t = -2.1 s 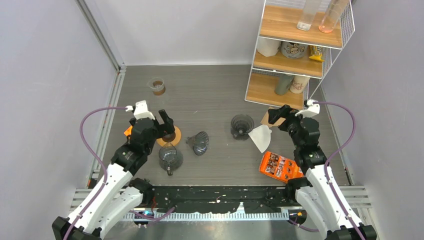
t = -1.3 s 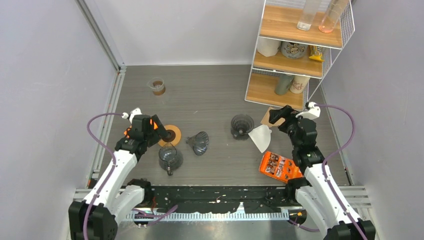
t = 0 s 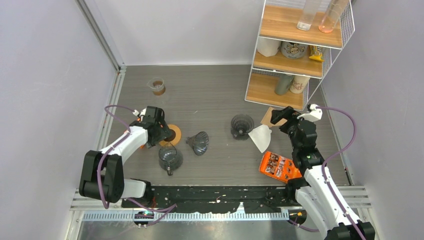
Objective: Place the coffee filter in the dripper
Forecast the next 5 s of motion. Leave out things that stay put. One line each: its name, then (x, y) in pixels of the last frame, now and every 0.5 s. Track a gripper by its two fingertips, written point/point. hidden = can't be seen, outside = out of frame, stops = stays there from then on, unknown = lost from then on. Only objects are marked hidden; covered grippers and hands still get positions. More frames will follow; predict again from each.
wooden ring holder: (169, 136) (169, 136) (170, 135) (174, 133) (186, 127) (187, 126) (187, 126) (187, 126) (187, 126) (187, 126) (186, 113)
robot's left gripper: (155, 144)/(168, 136) (156, 143)/(169, 135) (160, 139)/(171, 134) (161, 139)/(170, 134) (170, 134)/(179, 130) (179, 124)/(185, 121) (182, 120)/(188, 117) (182, 122)/(186, 121) (183, 124)/(186, 123) (183, 124)/(184, 124) (180, 114)/(181, 114)

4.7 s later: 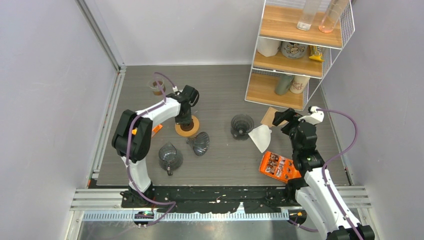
wooden ring holder: (187, 126) (185, 100) (202, 107) (211, 110) (216, 109) (221, 89) (215, 89) (210, 96) (209, 100) (205, 104) (198, 108)
robot's left gripper: (183, 124)/(183, 124) (179, 99)/(180, 99) (198, 106)/(198, 106) (211, 109)/(211, 110) (211, 109)/(212, 110) (191, 105)/(208, 107) (177, 107)/(192, 104) (184, 107)/(195, 100) (189, 106)/(197, 99) (193, 103)/(195, 100) (191, 103)/(192, 101)
robot's right gripper: (277, 112)/(293, 120) (272, 111)/(288, 116) (250, 106)/(264, 105) (223, 110)/(235, 107) (220, 114)/(222, 114) (229, 97)/(231, 95) (222, 89)/(224, 87) (215, 101)/(216, 98) (215, 104)/(215, 101) (209, 109)/(209, 106) (205, 122)/(207, 103)

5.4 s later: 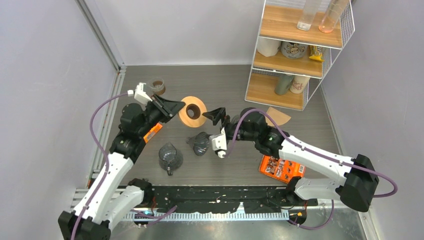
wooden ring holder: (193, 111) (174, 137) (170, 153) (169, 153) (166, 153) stops
robot's left gripper: (182, 103)/(183, 102) (163, 134)/(165, 133) (159, 146)/(161, 145) (157, 146)/(159, 145) (150, 157)/(157, 151) (141, 160)/(155, 147) (148, 138)/(164, 129) (165, 124)/(180, 118) (165, 125)/(180, 121) (163, 125)/(178, 120) (160, 125)/(176, 119)
robot's right gripper: (205, 136)/(202, 115) (207, 126)/(210, 103) (208, 99)/(220, 82) (207, 99)/(220, 82) (207, 100)/(219, 83) (207, 100)/(220, 85) (220, 101)/(236, 96) (253, 108)/(271, 110) (264, 123)/(281, 128) (264, 133)/(275, 136) (265, 132)/(268, 133)

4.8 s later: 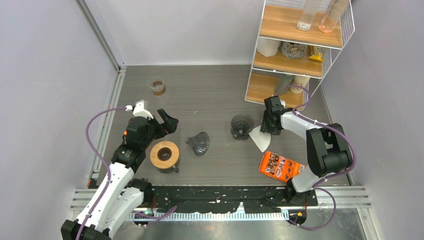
white paper coffee filter: (260, 137) (260, 138) (269, 131) (258, 117) (244, 114) (237, 113) (231, 117) (221, 128) (217, 136) stops
robot's left gripper: (160, 125)/(176, 119) (159, 125)/(175, 119) (163, 125)/(179, 120) (193, 113)/(206, 115) (229, 113)/(238, 117) (238, 115)/(238, 115) (231, 118)/(231, 118) (221, 128)/(221, 128) (216, 138)/(216, 138) stops
robot's right gripper: (264, 132)/(271, 133) (266, 132)/(266, 132) (276, 124)/(276, 124) (272, 109)/(273, 108) (243, 110)/(243, 109) (240, 107)/(240, 106) (243, 111)/(261, 107) (249, 122)/(265, 117) (236, 124)/(246, 109) (230, 129)/(238, 111) (230, 123)/(242, 108)

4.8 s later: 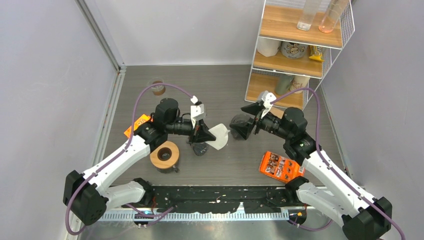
white paper coffee filter: (217, 136) (217, 135) (217, 136) (217, 136) (218, 138) (219, 139) (219, 140) (220, 143) (221, 141) (221, 129) (231, 112)
robot's left gripper: (216, 138)/(216, 138) (215, 137)/(215, 137) (215, 136)/(215, 136) (216, 137)/(216, 137) (217, 137)/(217, 137) (218, 137)/(218, 137) (218, 141)/(218, 141) (218, 144)/(217, 144) (218, 142)/(218, 143) (217, 125)/(219, 143) (202, 107)/(216, 120)
robot's right gripper: (230, 125)/(240, 109) (228, 128)/(238, 111) (227, 133)/(235, 116) (222, 133)/(230, 116) (218, 137)/(224, 120) (218, 138)/(222, 122) (220, 138)/(222, 126) (221, 144)/(221, 138) (220, 140)/(220, 139) (221, 130)/(221, 129) (233, 110)/(233, 110)

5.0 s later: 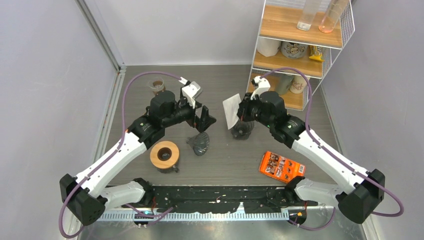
white paper coffee filter: (232, 111) (230, 108) (228, 110) (226, 111) (223, 111) (220, 111) (221, 115) stops
robot's left gripper: (202, 106)/(216, 120) (214, 107)/(229, 118) (213, 104)/(230, 114) (210, 104)/(227, 114) (201, 101)/(221, 108) (203, 100)/(222, 106) (202, 100)/(221, 107) (206, 103)/(225, 112) (209, 105)/(222, 111) (217, 109)/(218, 109) (212, 109)/(212, 109)
robot's right gripper: (233, 109)/(234, 109) (230, 109)/(230, 109) (229, 109)/(229, 109) (227, 110)/(228, 110) (225, 110)/(226, 110) (224, 110)/(225, 110) (225, 111)/(226, 111) (226, 112)/(226, 112) (224, 111)/(225, 111) (225, 111)/(225, 111) (228, 110)/(229, 110)

